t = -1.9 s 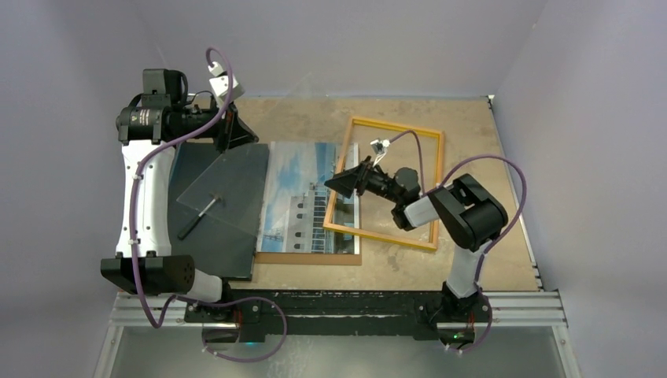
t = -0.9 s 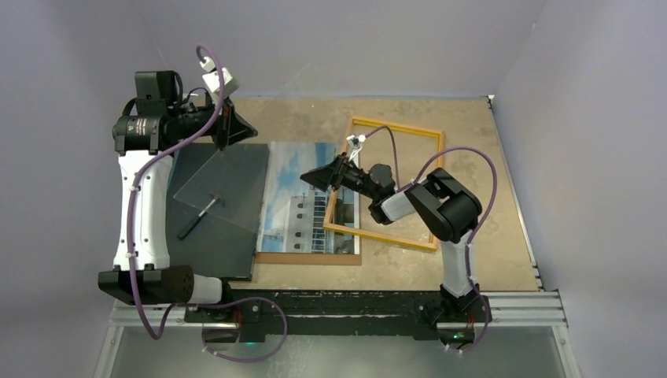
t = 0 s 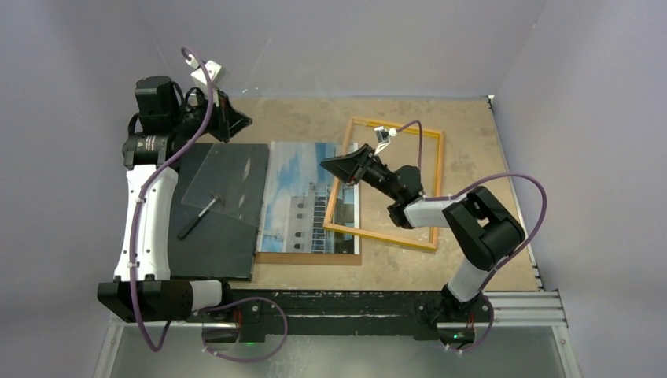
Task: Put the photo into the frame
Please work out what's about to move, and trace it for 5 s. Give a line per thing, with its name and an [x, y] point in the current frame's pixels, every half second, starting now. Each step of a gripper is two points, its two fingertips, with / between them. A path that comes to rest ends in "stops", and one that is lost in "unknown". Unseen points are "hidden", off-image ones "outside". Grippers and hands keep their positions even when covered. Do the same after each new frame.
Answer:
clear glass pane: [269, 149] [296, 139] [366, 156] [377, 167] [383, 173] [385, 175] [387, 176] stops
robot's left gripper: [251, 118]/[252, 119] [244, 117]/[258, 123] [242, 135]/[265, 142] [290, 156]/[308, 169] [316, 175]/[326, 182] [323, 172]/[330, 176] [324, 170]/[336, 177] [330, 175]/[333, 177] stops
robot's right gripper: [321, 162]/[322, 160] [345, 142]/[345, 142] [391, 129]/[391, 129] [409, 144]/[409, 144] [409, 145]/[409, 145] [417, 142]/[417, 142] [419, 145]/[419, 145] [417, 151]/[417, 151] [413, 157]/[416, 161] [413, 156]/[419, 164] [413, 159]/[425, 171]

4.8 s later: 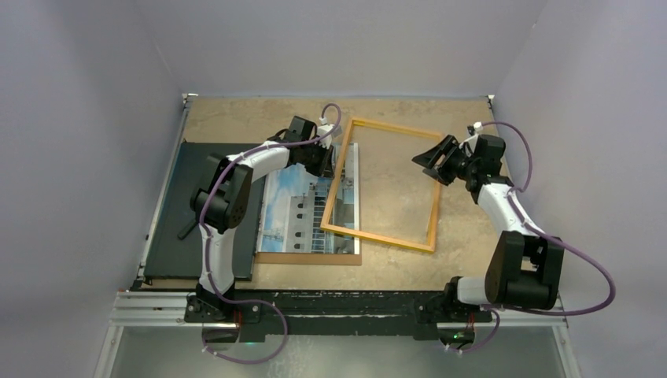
robot's right gripper: [414, 159]/[423, 169] [413, 158]/[425, 171] [420, 160]/[428, 169] [421, 161]/[421, 161] [420, 150]/[420, 150] [417, 141]/[417, 141] [415, 142]/[415, 142] [413, 152]/[413, 152] stops

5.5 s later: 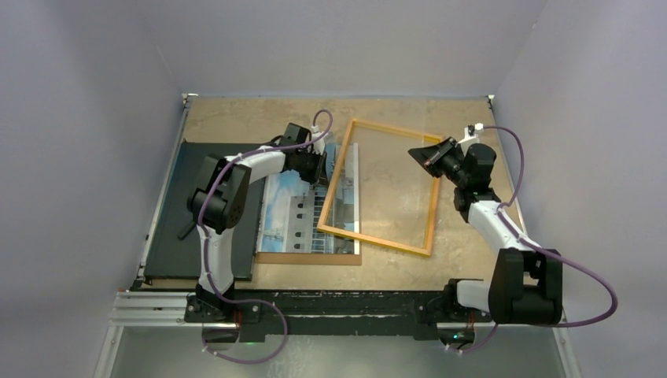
clear glass pane: [378, 171] [379, 174] [381, 176] [382, 179] stops
robot's right gripper: [409, 151]/[409, 151] [412, 154]/[412, 154] [415, 160]/[415, 160] [416, 163]/[416, 163] [417, 172]/[417, 172] [415, 166]/[415, 166] [413, 165]/[416, 166] [403, 170]/[422, 180] stops

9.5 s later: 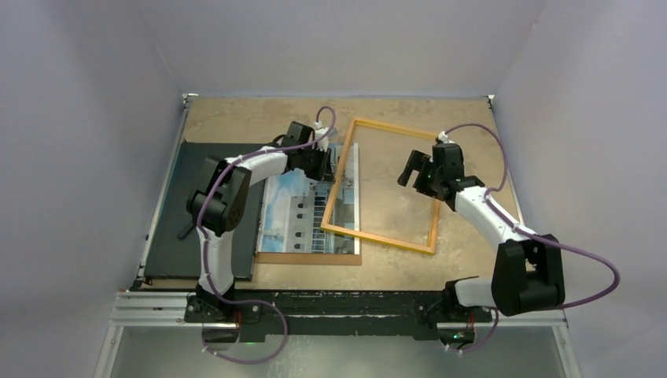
clear glass pane: [388, 183] [388, 183] [388, 183] [388, 183] [389, 183] [394, 183] [408, 184] [417, 185] stops
yellow wooden picture frame: [389, 184] [389, 184] [389, 184] [389, 184] [389, 184] [394, 184] [408, 184] [417, 185] stops
building photo on backing board: [311, 202] [311, 202] [311, 202] [311, 202] [311, 202] [313, 201] [320, 201] [325, 201] stops
robot's left gripper: [334, 181]/[335, 181] [334, 181]/[335, 181] [334, 181]/[335, 181] [334, 181]/[335, 181] [334, 181]/[335, 181] [335, 181]/[336, 182] [350, 188]/[351, 188] [367, 190]/[367, 190] [304, 155]/[304, 155] [305, 190]/[305, 190] [302, 191]/[303, 191]
robot's right gripper: [400, 179]/[425, 189] [407, 183]/[434, 193] [407, 186]/[434, 196] [409, 188]/[435, 198] [411, 186]/[438, 195] [428, 169]/[453, 183] [428, 162]/[451, 177] [416, 166]/[440, 180] [367, 175]/[375, 177] [349, 191]/[353, 191] [362, 184]/[366, 185]

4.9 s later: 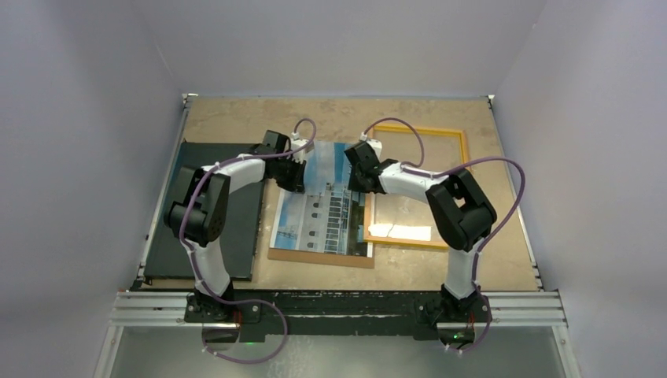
clear glass pane: [417, 186] [429, 184] [439, 185] stops
yellow wooden picture frame: [417, 186] [429, 184] [439, 185] stops
robot's left gripper: [302, 191]/[303, 191] [302, 191]/[303, 191] [298, 181]/[303, 183] [273, 166]/[280, 169] [273, 176]/[279, 179] [277, 177]/[281, 179] [277, 179]/[281, 181] [284, 184]/[287, 185] [280, 183]/[284, 185] [277, 197]/[280, 200] [284, 201]/[286, 204]
robot's right gripper: [354, 186]/[359, 186] [370, 182]/[377, 183] [368, 180]/[384, 185] [363, 179]/[380, 185] [357, 178]/[376, 185] [356, 178]/[375, 185] [354, 178]/[375, 185] [353, 177]/[377, 185] [353, 181]/[376, 190] [354, 190]/[377, 199] [352, 192]/[375, 200]

